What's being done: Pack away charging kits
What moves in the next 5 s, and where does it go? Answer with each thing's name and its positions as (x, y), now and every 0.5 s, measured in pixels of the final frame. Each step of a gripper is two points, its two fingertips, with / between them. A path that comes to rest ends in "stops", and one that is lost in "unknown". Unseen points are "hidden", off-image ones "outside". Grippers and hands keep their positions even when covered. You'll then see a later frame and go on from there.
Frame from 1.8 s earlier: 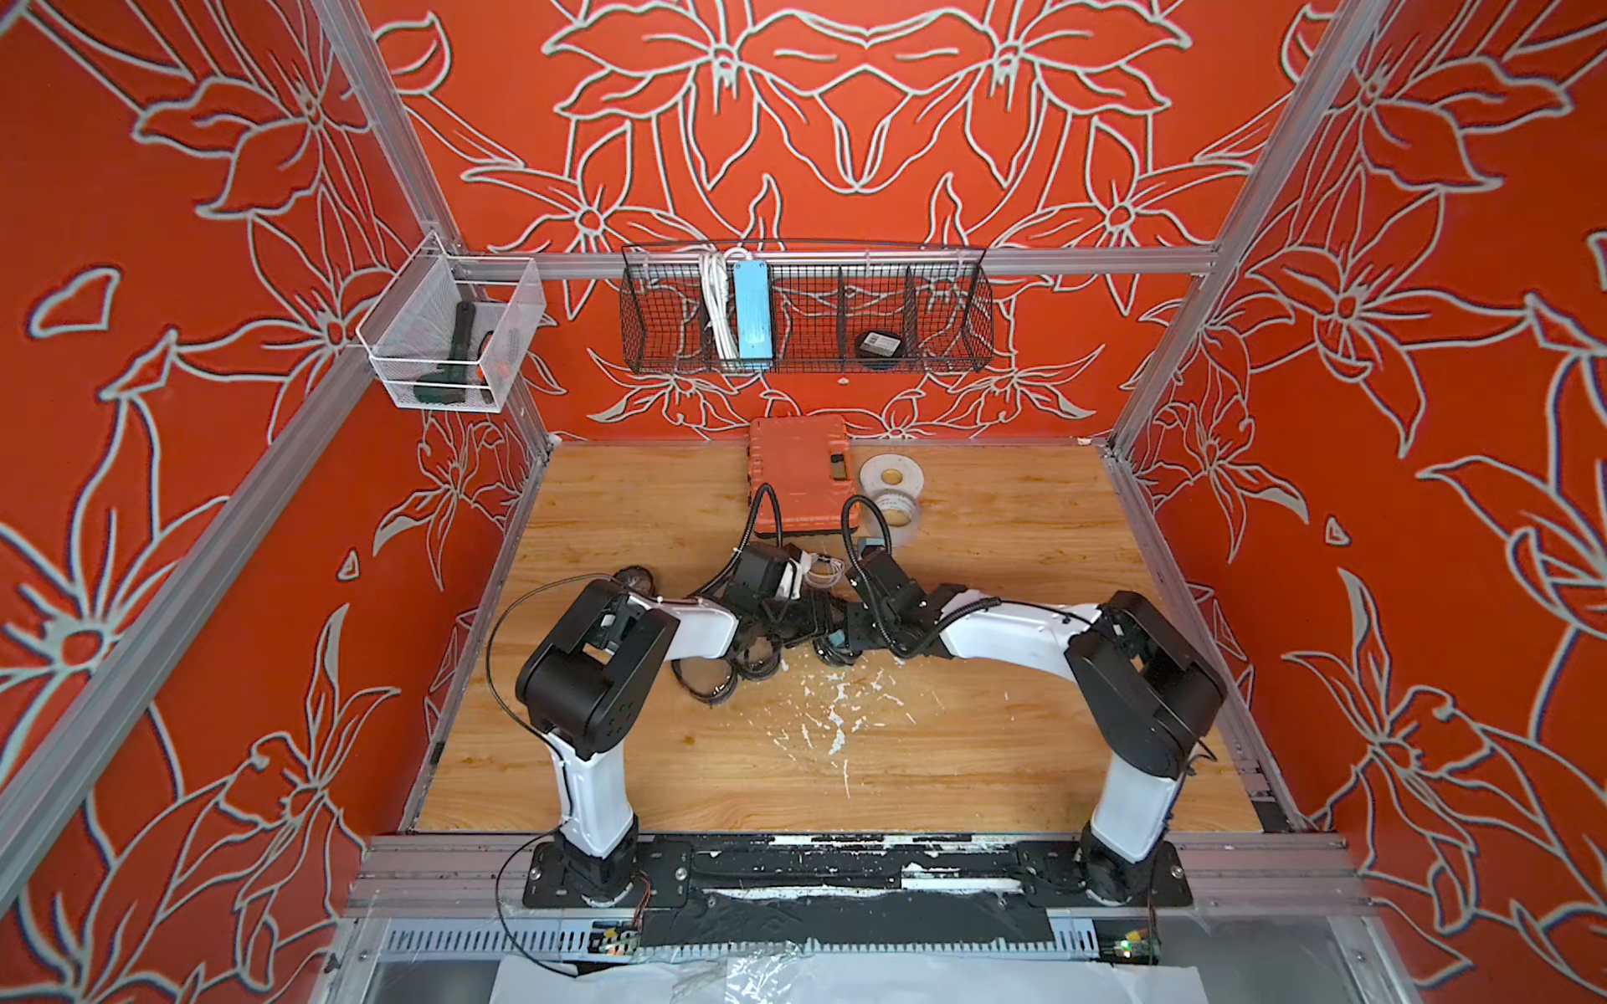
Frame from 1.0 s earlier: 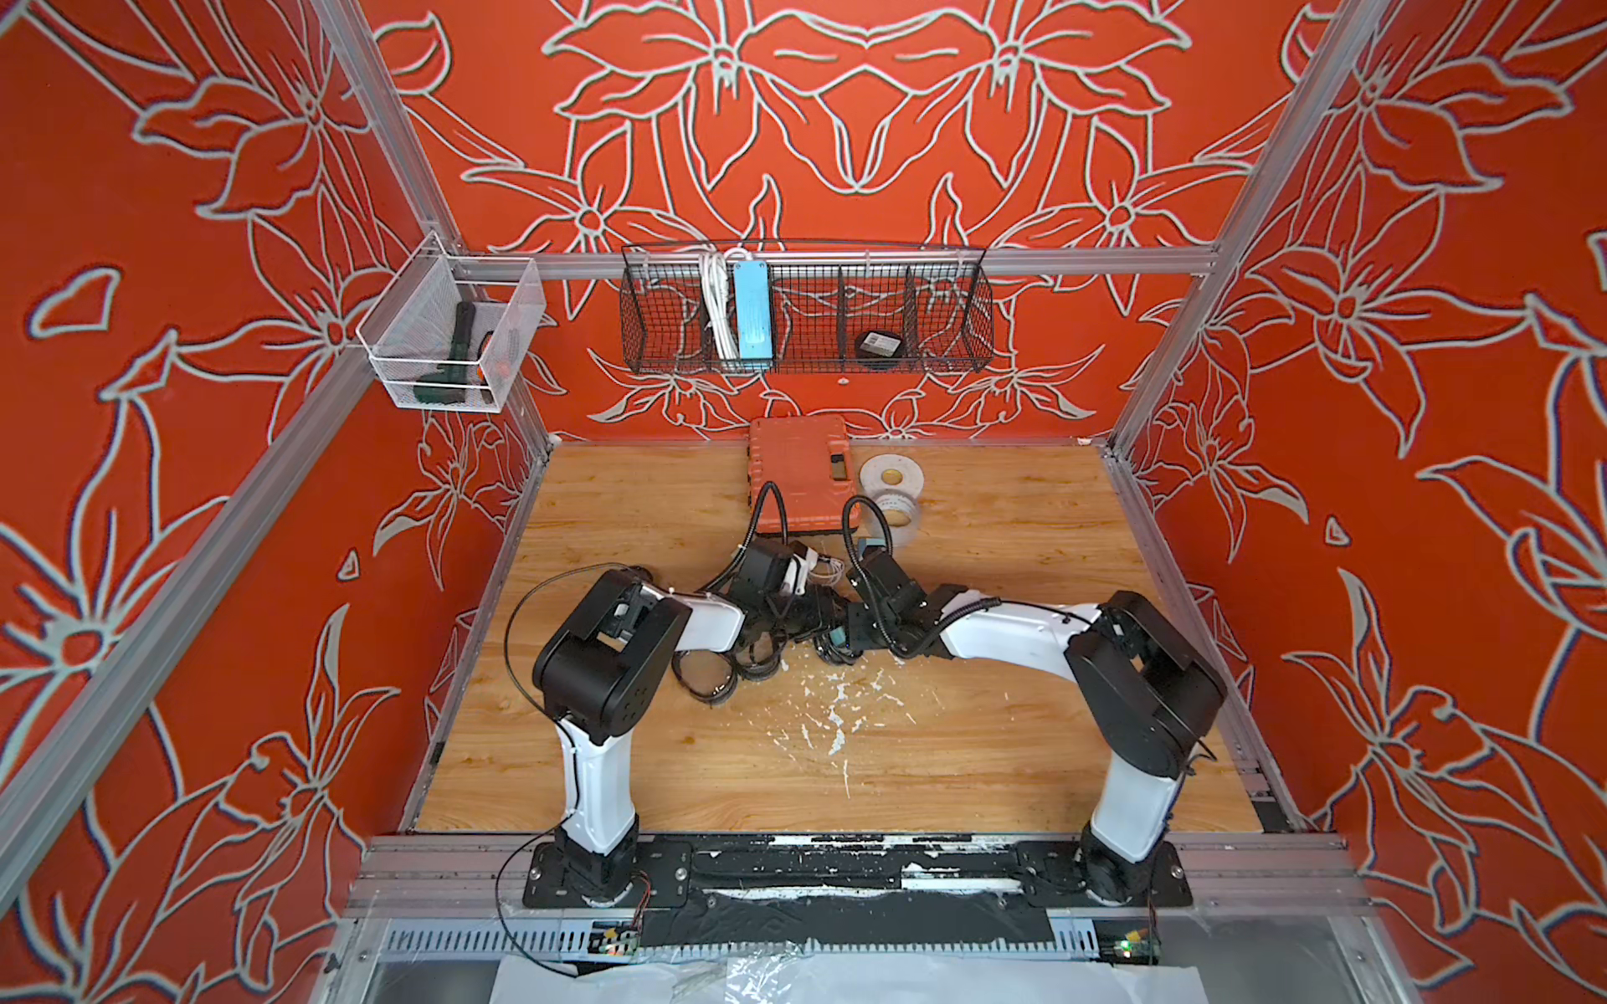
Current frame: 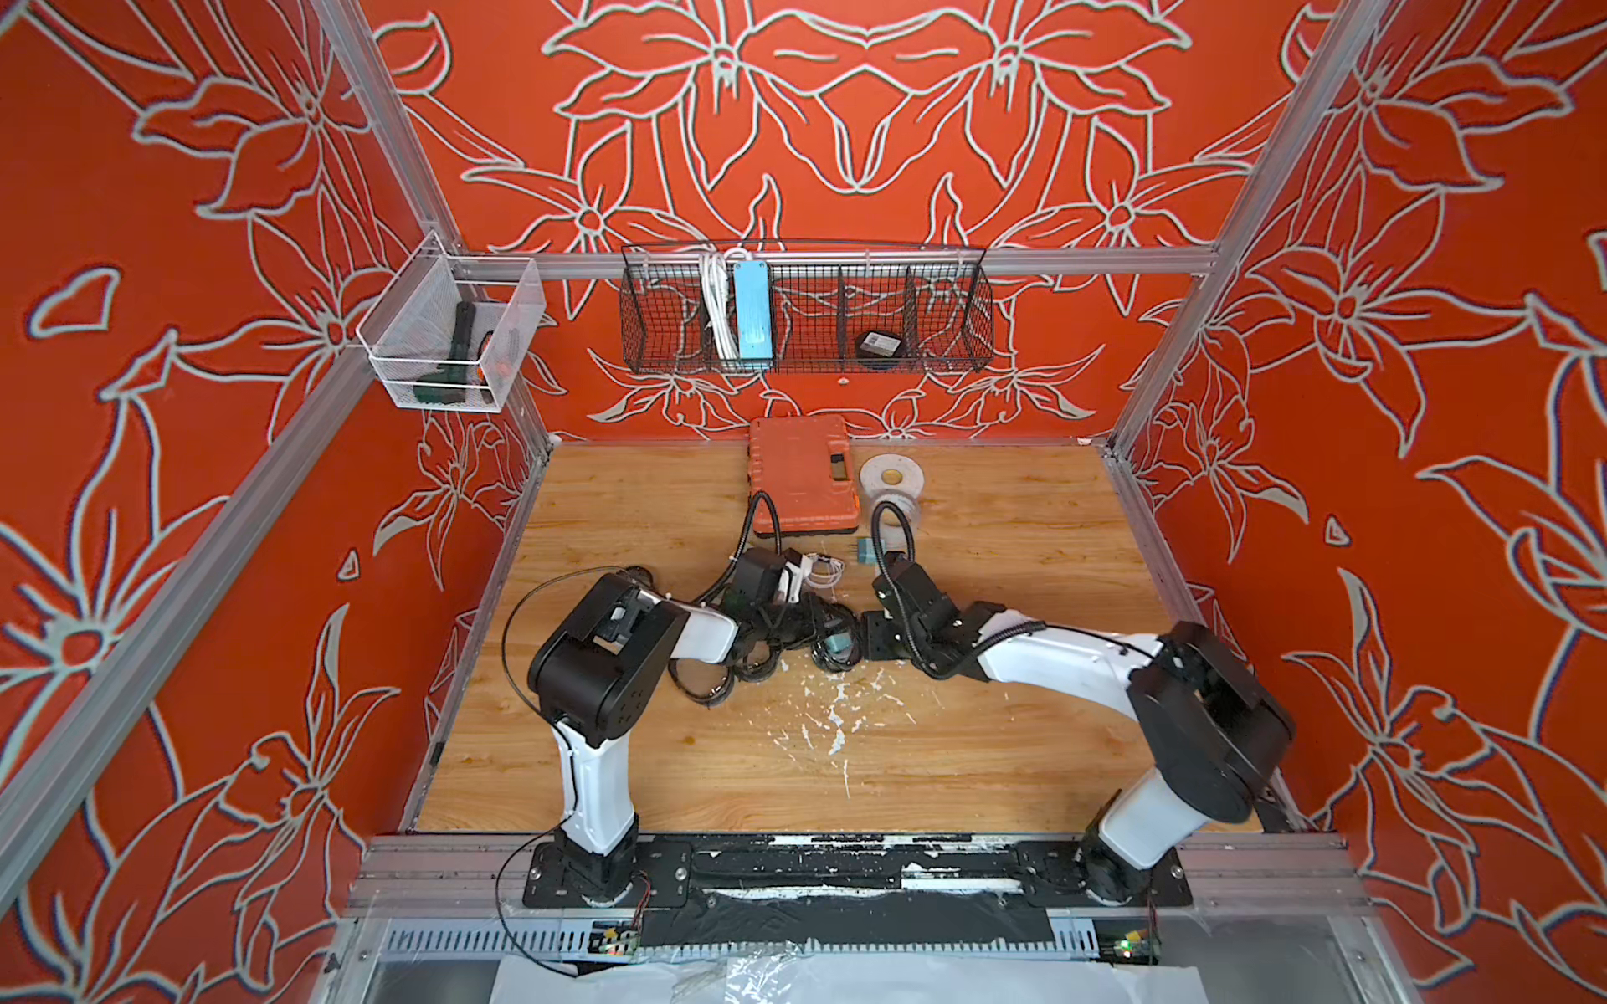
black oval case with teal charger inside: (836, 643) (816, 577) (806, 515) (766, 517) (763, 513) (761, 510) (764, 512) (767, 514) (770, 515) (787, 523) (802, 555)
left gripper: (826, 622)/(821, 635) (801, 567)/(803, 582) (801, 487)/(811, 502) (756, 489)/(766, 502) (752, 484)/(762, 497) (748, 479)/(758, 492) (755, 484)/(765, 496) (761, 488)/(771, 500) (765, 489)/(775, 502) (780, 496)/(790, 509) (800, 529)/(809, 543)
right gripper: (864, 653)/(864, 617) (876, 638)/(904, 622) (839, 640)/(859, 612) (761, 655)/(778, 617) (754, 614)/(771, 589) (748, 572)/(763, 560) (756, 570)/(769, 560) (763, 568)/(774, 560) (790, 566)/(800, 558) (824, 562)/(834, 554) (842, 571)/(850, 563)

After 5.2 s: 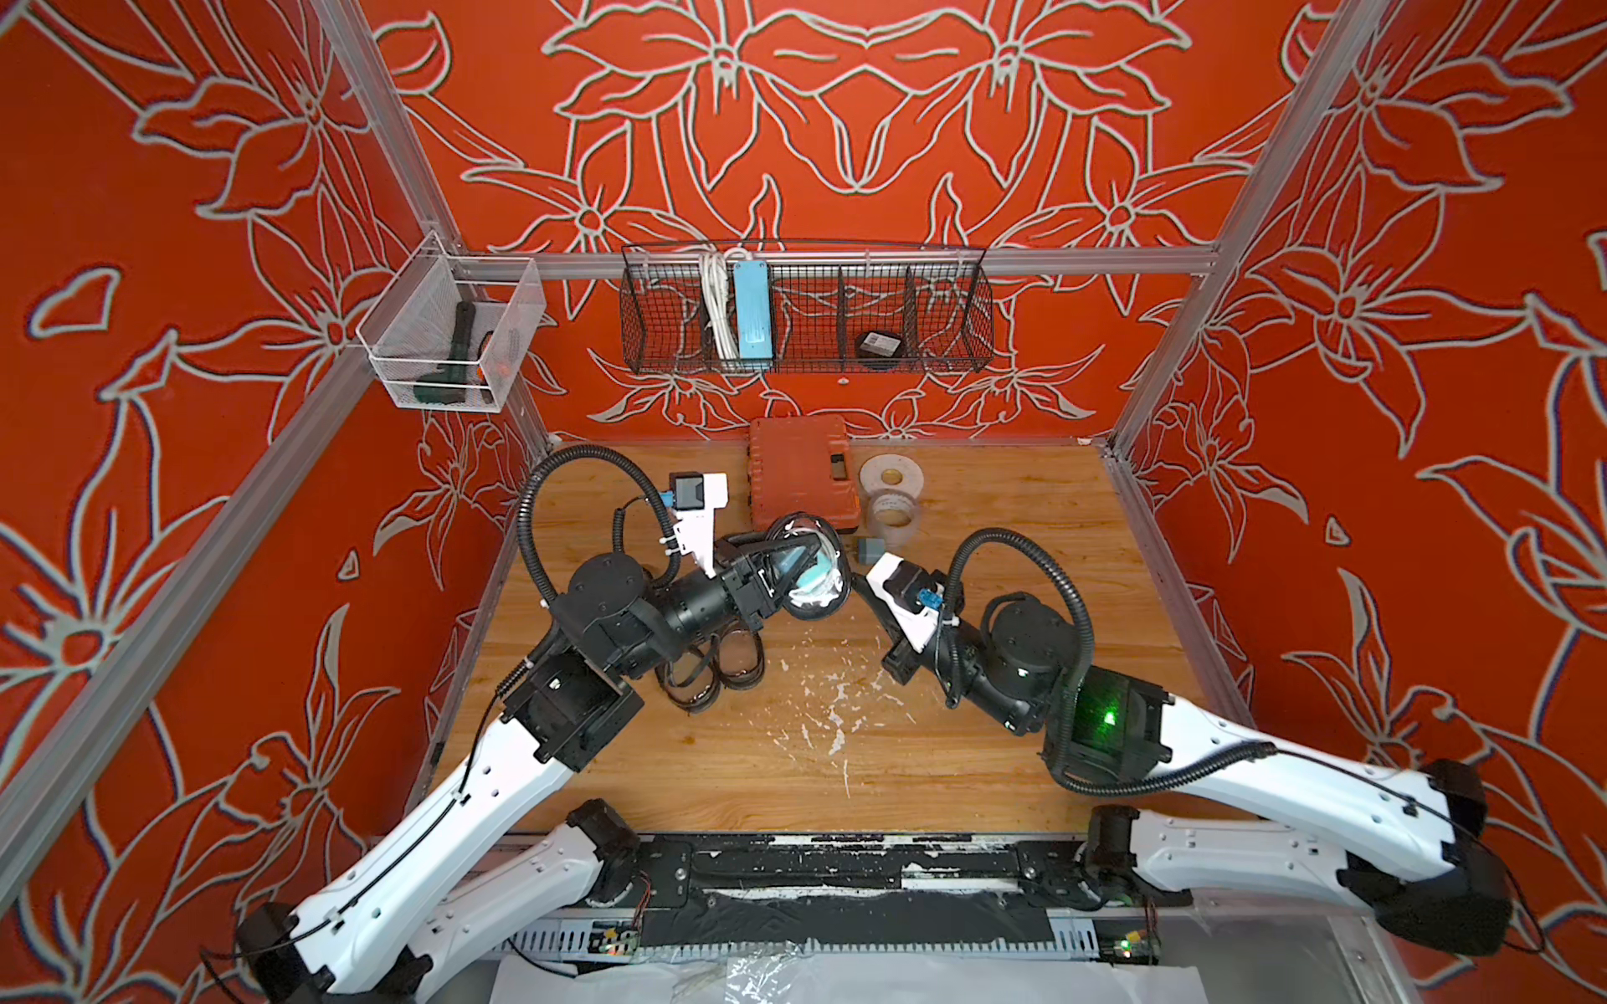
black oval case with teal charger inside: (808, 567) (816, 592) (828, 614) (842, 615) (852, 579) (859, 564) (847, 564) (811, 586) (768, 617) stops
left gripper: (808, 542)/(816, 557) (821, 571)/(825, 586) (836, 595)/(837, 610) (840, 602)/(848, 623) (822, 579)/(853, 618) (770, 595)/(812, 632) (745, 605)/(784, 654) (743, 610)/(782, 670) (743, 615)/(788, 678) (750, 625)/(780, 661) (756, 635)/(771, 645)
right gripper: (849, 575)/(856, 567) (856, 586)/(862, 578) (864, 589)/(870, 581) (873, 579)/(880, 571) (884, 552)/(889, 543) (897, 540)/(902, 532) (889, 547)/(894, 538) (852, 572)/(857, 563) (806, 600)/(813, 592) stops

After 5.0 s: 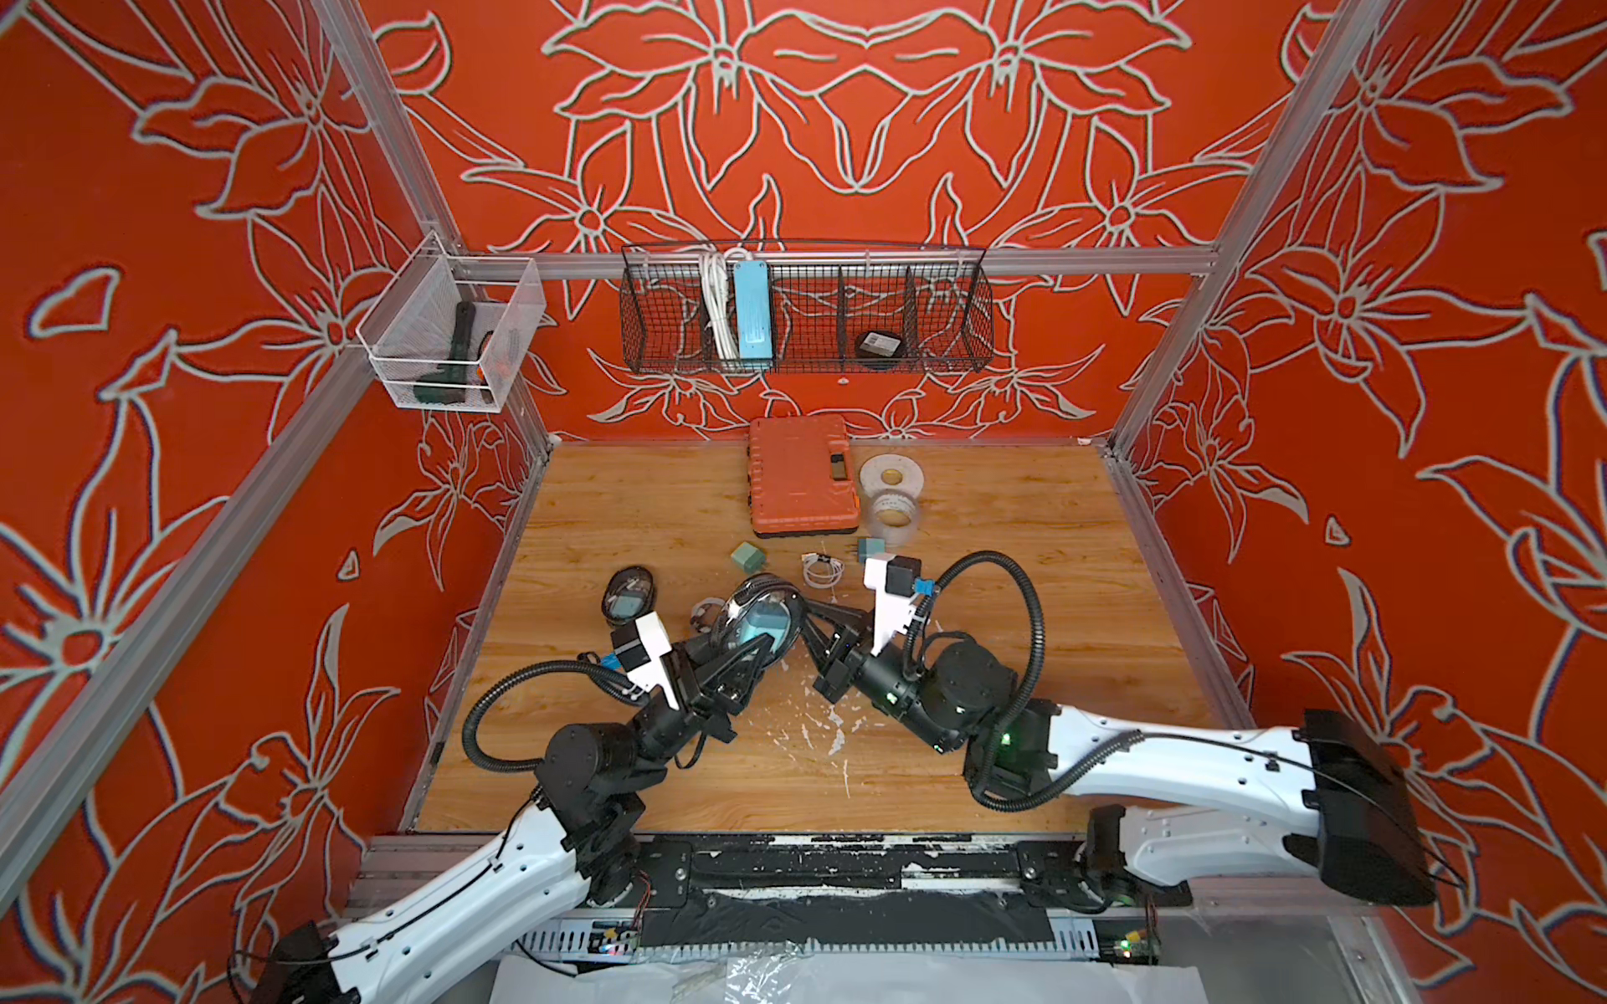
black oval case with teal charger inside: (766, 622) (807, 604) (864, 582) (901, 577) (903, 586) (904, 596) (894, 590) (881, 580) (874, 552) stops
left gripper: (756, 635)/(771, 645) (803, 614)/(815, 624) (861, 587)/(871, 597) (891, 582)/(896, 595) (895, 593)/(899, 605) (898, 603)/(901, 615) (898, 607)/(903, 619) (896, 610)/(904, 620) (894, 582)/(904, 592) (888, 566)/(895, 576) (891, 570)/(896, 580)
right gripper: (801, 610)/(808, 602) (843, 586)/(850, 579) (896, 555)/(901, 547) (934, 555)/(939, 547) (923, 557)/(928, 548) (911, 559)/(916, 549) (909, 551)/(914, 541) (909, 540)/(914, 530) (901, 515)/(907, 505) (905, 514)/(910, 505) (916, 525)/(921, 517)

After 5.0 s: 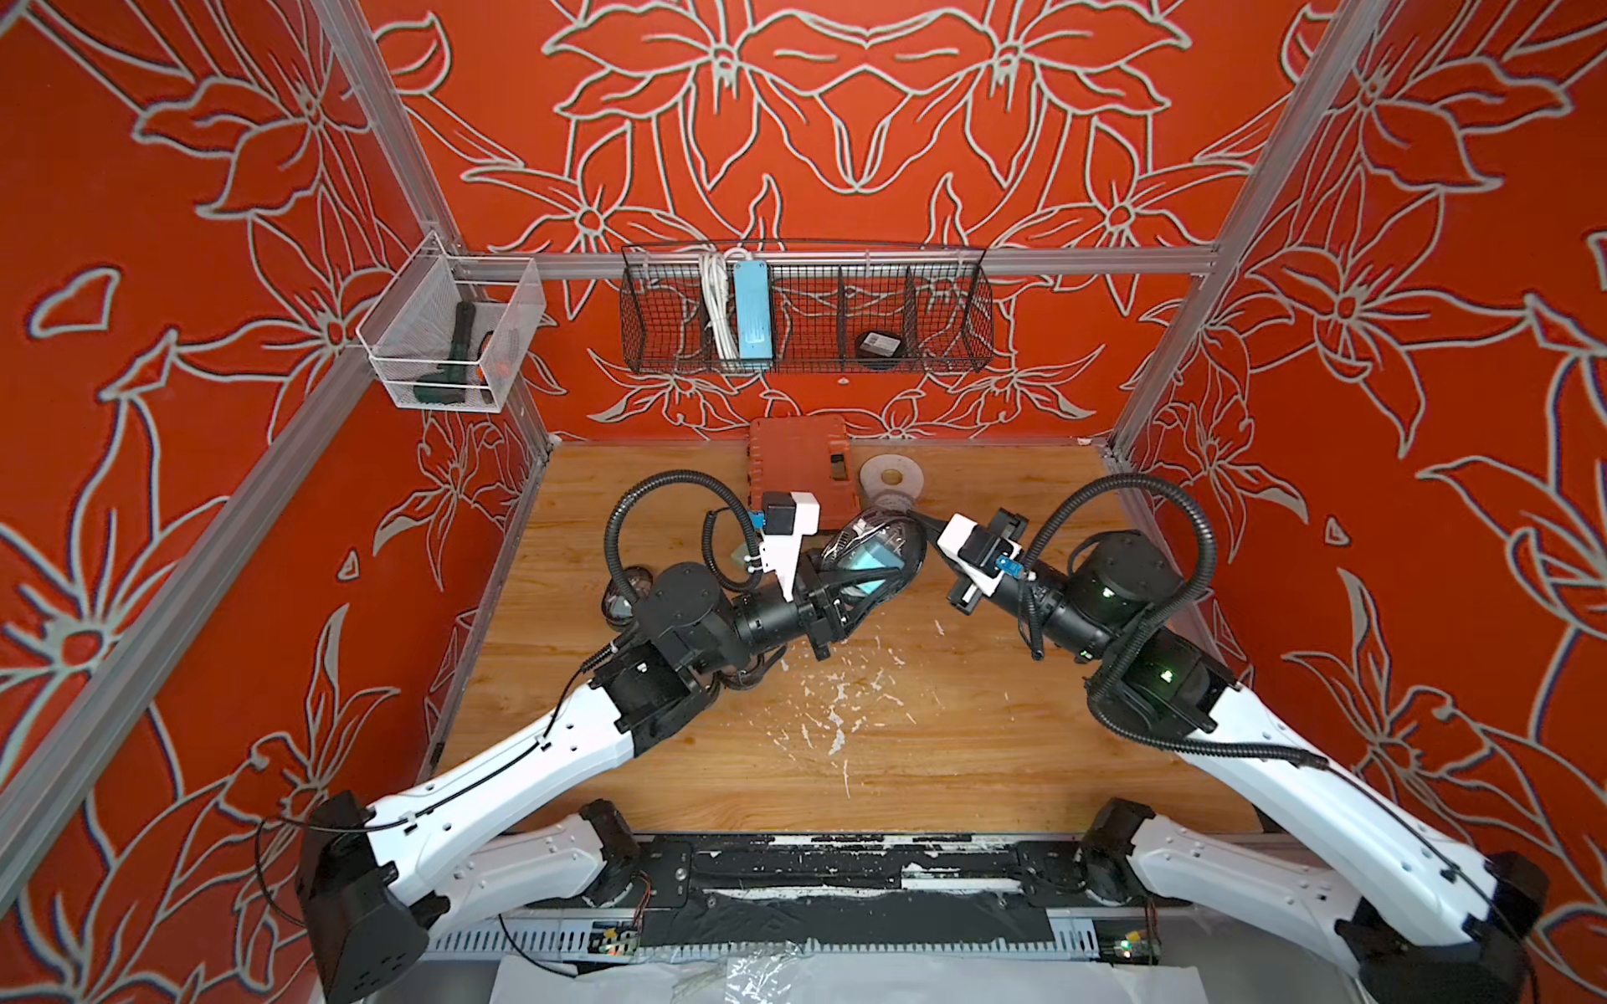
black oval case with teal charger inside: (879, 555) (871, 579) (869, 595) (838, 592) (768, 564) (698, 537) (686, 538) stops
left gripper: (891, 570)/(896, 580) (883, 594)/(888, 604) (879, 609)/(884, 619) (847, 601)/(852, 612) (775, 567)/(779, 580) (703, 532)/(706, 547) (682, 521)/(689, 537) (673, 510)/(683, 530) (664, 536)/(675, 559) (656, 562)/(668, 588) (694, 597)/(708, 619)
right gripper: (916, 525)/(921, 517) (902, 551)/(906, 542) (892, 563)/(897, 545) (897, 577)/(905, 544) (935, 602)/(938, 562) (974, 627)/(972, 580) (1002, 632)/(1012, 587) (1014, 627)/(1029, 590) (1013, 622)/(1028, 584) stops

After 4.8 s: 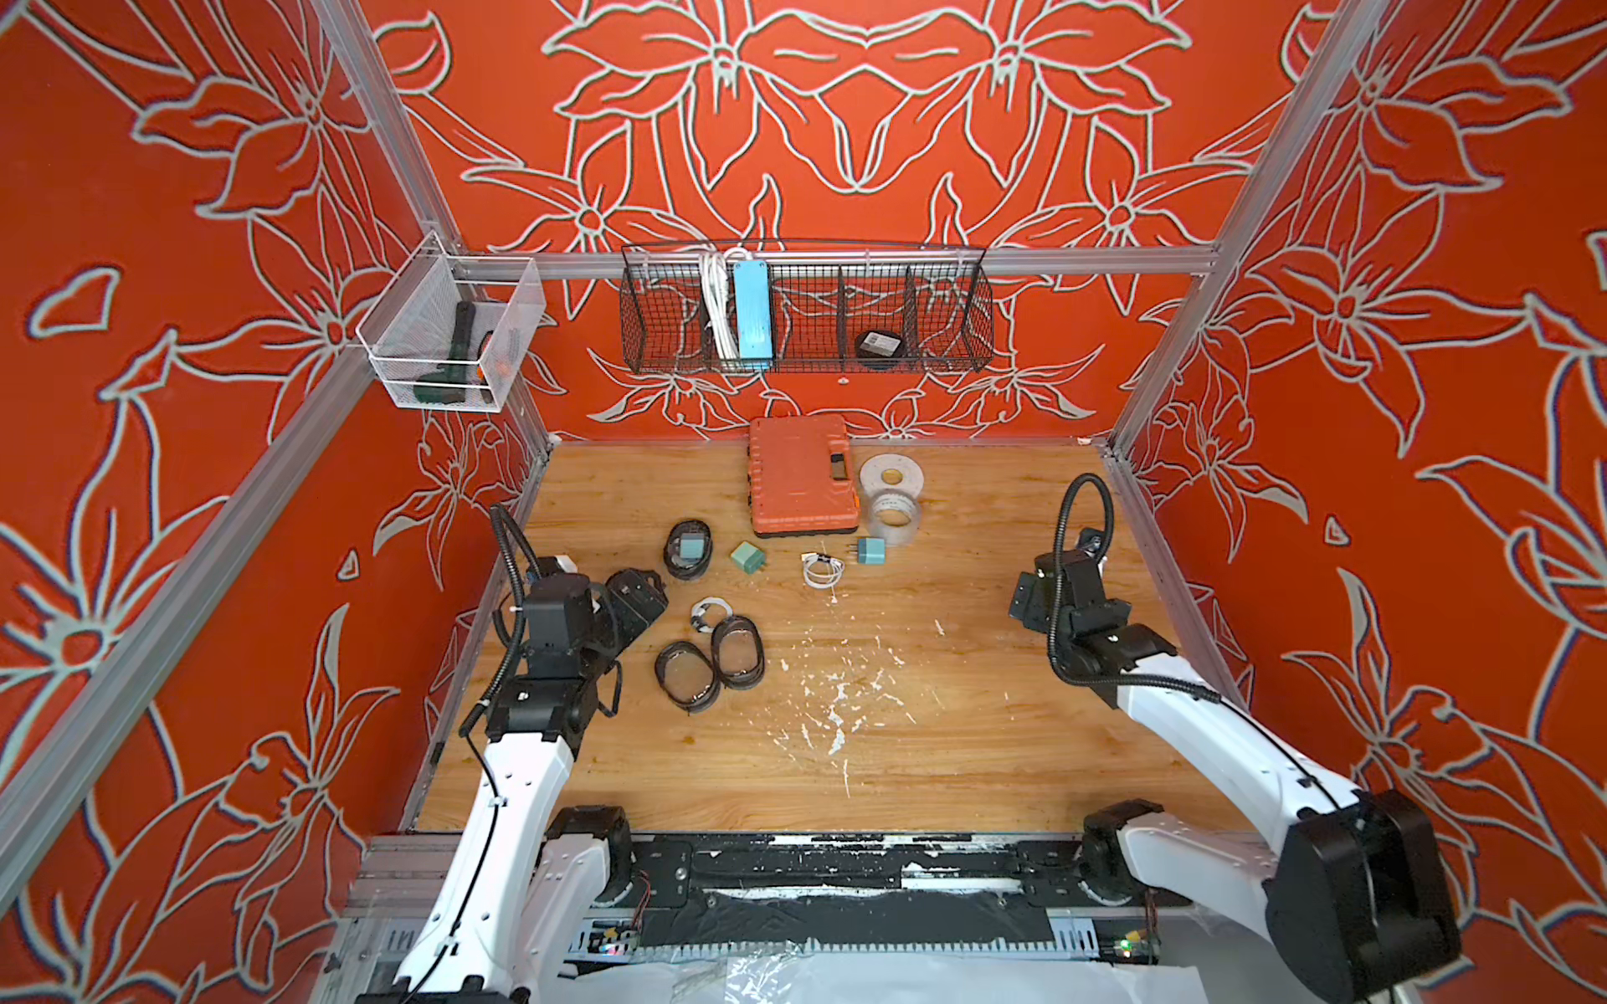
left gripper: (650, 577)/(663, 605) (746, 620)/(760, 634) (783, 631)/(794, 644) (777, 641)/(787, 651) (767, 645)/(777, 655) (758, 645)/(766, 655) (756, 645)/(763, 653) (758, 643)/(766, 650) (758, 643)/(766, 650) (758, 638)/(766, 645) (768, 629)/(776, 636)
right gripper: (1012, 612)/(1024, 575) (1009, 615)/(1022, 577) (1007, 613)/(1020, 575) (1007, 612)/(1019, 575) (1007, 612)/(1019, 575) (1007, 612)/(1019, 575) (924, 597)/(927, 557) (829, 552)/(826, 522) (816, 570)/(813, 545) (824, 597)/(821, 585) (852, 599)/(850, 587)

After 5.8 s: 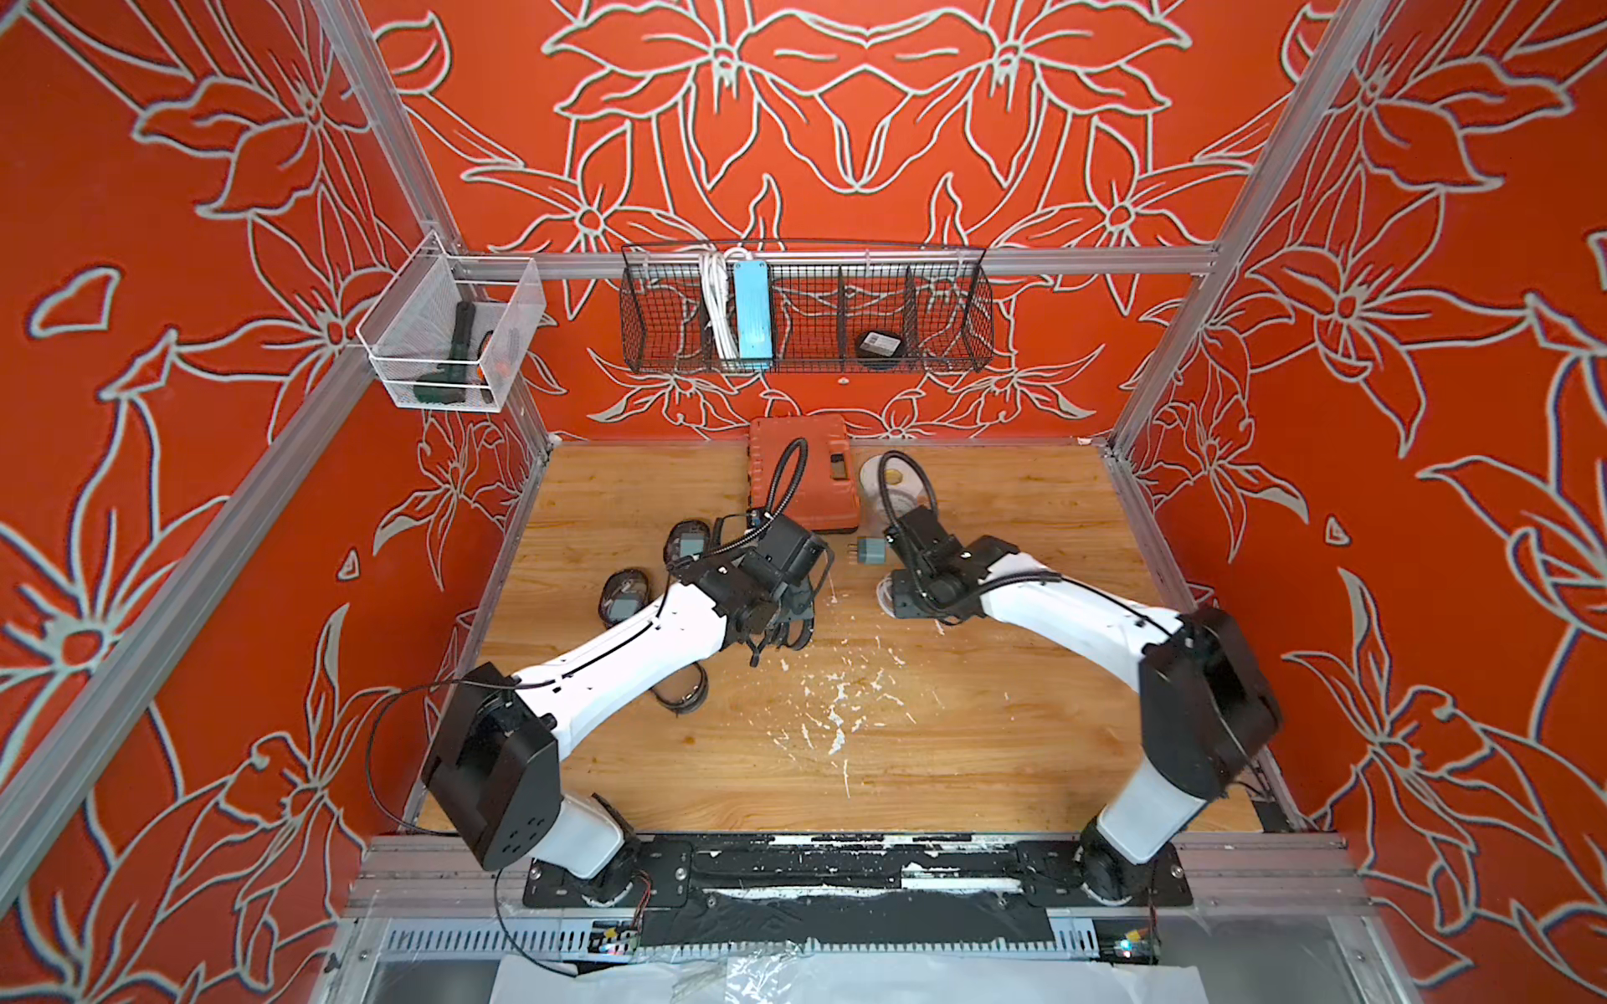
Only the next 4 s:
black-rimmed clear oval case: (788, 620) (814, 624) (837, 624) stops
coiled white cable: (894, 595) (947, 611) (911, 626) (891, 630) (873, 629) (854, 627) (844, 625) hidden hidden
left gripper: (783, 615)/(791, 622) (811, 617)/(817, 626) (835, 617)/(840, 627) (841, 619)/(846, 630) (837, 621)/(841, 631) stops
right gripper: (896, 602)/(896, 590) (957, 627)/(957, 614) (926, 640)/(926, 627) (906, 641)/(906, 628) (886, 637)/(886, 624) (864, 633)/(864, 620) stops

